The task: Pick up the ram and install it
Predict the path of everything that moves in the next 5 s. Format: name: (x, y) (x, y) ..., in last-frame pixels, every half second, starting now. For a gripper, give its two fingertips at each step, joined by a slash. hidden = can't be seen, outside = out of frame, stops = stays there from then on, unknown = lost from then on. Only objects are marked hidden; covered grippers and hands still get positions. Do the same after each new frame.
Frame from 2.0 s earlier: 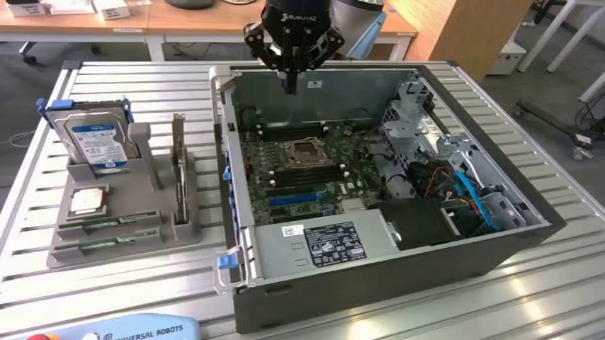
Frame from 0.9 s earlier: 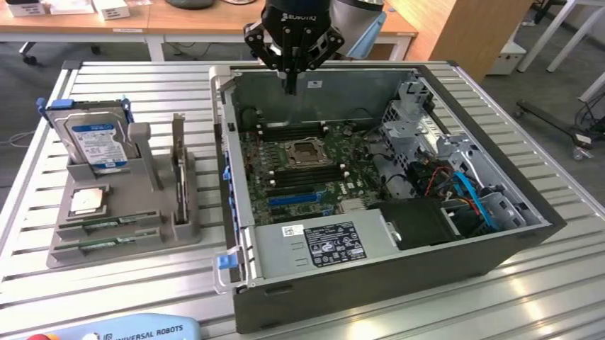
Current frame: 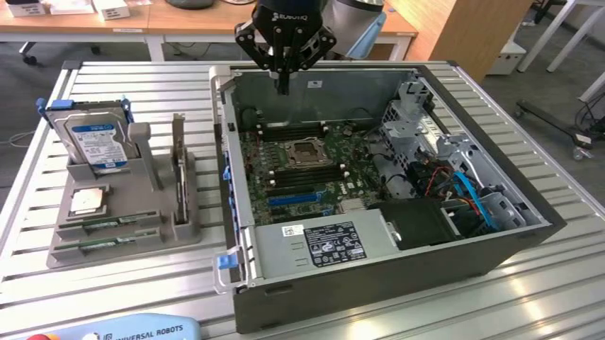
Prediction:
gripper: (282, 91)/(282, 91) (275, 91)/(275, 91) (264, 92)/(264, 92) (252, 92)/(252, 92) (240, 93)/(240, 93) (229, 93)/(229, 93) (218, 94)/(218, 94) (207, 96)/(207, 96) (195, 97)/(195, 97) (184, 97)/(184, 97) (173, 98)/(173, 98)

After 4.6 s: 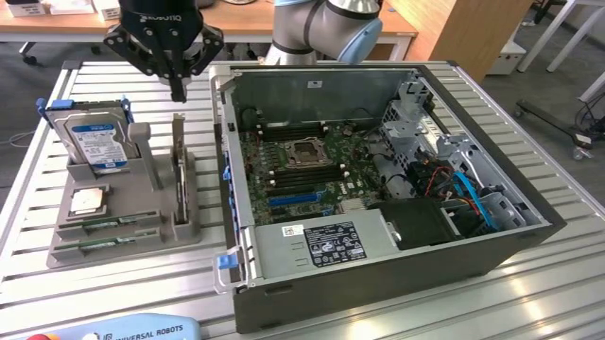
gripper: (182, 98)/(182, 98) (171, 98)/(171, 98) (159, 99)/(159, 99) (149, 100)/(149, 100) (138, 101)/(137, 101) (128, 102)/(128, 102) (120, 103)/(120, 103) (111, 103)/(111, 103) (100, 104)/(100, 104) stops

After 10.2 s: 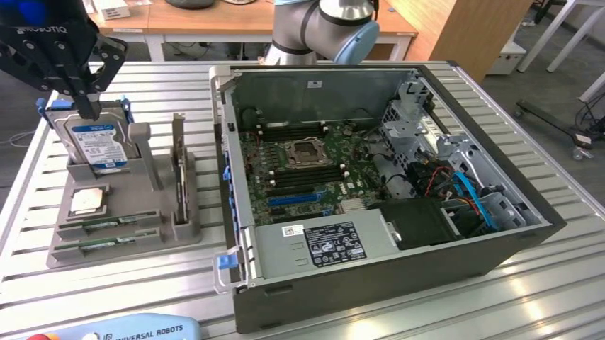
gripper: (93, 114)/(93, 114) (93, 115)/(93, 115) (93, 117)/(93, 117) (92, 119)/(92, 119) (92, 121)/(92, 121) (91, 123)/(91, 123) (91, 125)/(90, 125) stops

